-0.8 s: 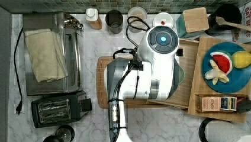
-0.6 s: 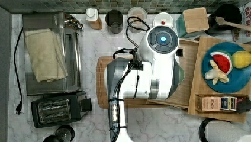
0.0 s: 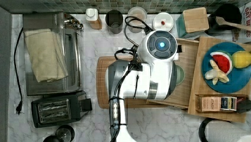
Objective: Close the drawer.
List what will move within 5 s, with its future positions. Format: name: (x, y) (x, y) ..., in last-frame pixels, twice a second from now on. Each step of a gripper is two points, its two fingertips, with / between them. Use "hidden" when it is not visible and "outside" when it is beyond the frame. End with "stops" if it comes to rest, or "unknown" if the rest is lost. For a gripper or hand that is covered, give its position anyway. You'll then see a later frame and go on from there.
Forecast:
wooden drawer with black handle: (173, 72) (173, 72) (173, 72) (173, 72) (173, 72) (173, 72) (173, 72) (178, 73) (189, 74) (203, 76) (214, 78)
small green bowl: (174, 75) (174, 75) (174, 75) (174, 75) (174, 75) (174, 75) (174, 75) (179, 76) (189, 77) hidden hidden
gripper: (145, 60)/(142, 58) (142, 61)/(139, 59) (135, 60)/(131, 59) (129, 63)/(126, 62) (129, 67)/(126, 66) (133, 69)/(130, 68) (136, 67)/(133, 66) (144, 67)/(141, 66) (155, 69)/(152, 69) (170, 71)/(167, 70) (182, 73)/(179, 73)

